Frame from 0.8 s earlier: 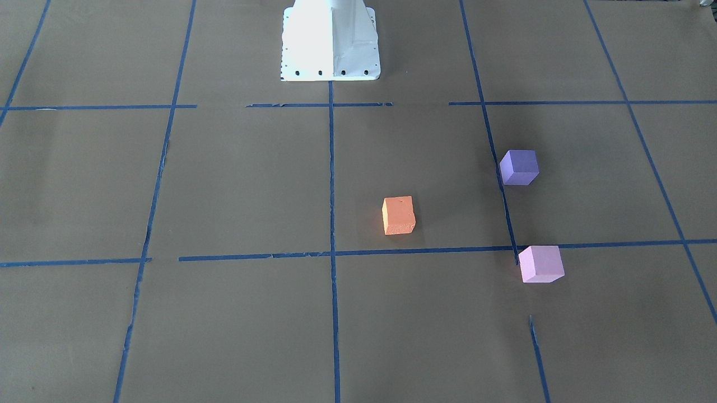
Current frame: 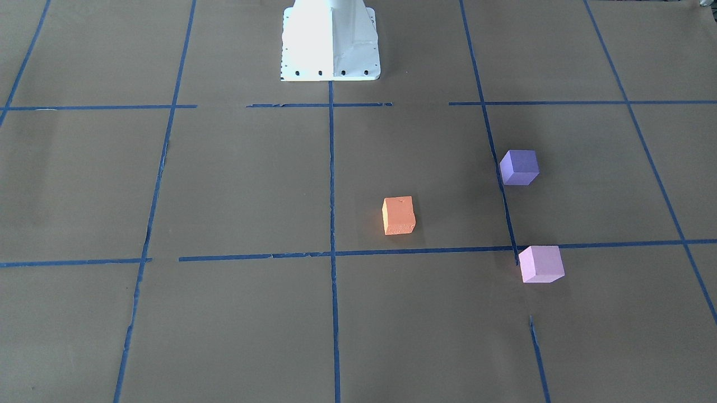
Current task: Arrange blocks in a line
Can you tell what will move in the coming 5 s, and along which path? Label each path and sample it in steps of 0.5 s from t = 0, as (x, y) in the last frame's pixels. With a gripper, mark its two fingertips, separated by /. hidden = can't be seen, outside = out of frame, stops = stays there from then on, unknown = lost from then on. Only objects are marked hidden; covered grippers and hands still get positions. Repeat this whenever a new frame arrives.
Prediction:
orange block: (399, 215) (399, 215) (399, 215) (399, 215) (399, 216) (399, 218) (414, 220) (478, 220) (510, 217) (536, 214) (536, 214)
robot's left gripper: outside (670, 205)/(622, 193) (504, 201)/(460, 190) (431, 207)/(390, 207) (416, 212)/(376, 216) (413, 221)/(377, 225) (411, 228)/(388, 230) (490, 229)/(467, 228) (537, 226)/(514, 225) (545, 223)/(518, 222) (568, 221)/(528, 218)

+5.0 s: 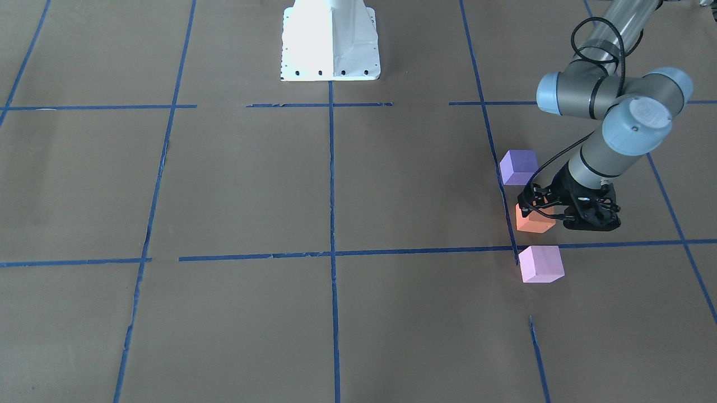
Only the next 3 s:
robot's left gripper: (565, 221)/(524, 218) (682, 223)/(633, 213) outside outside stops

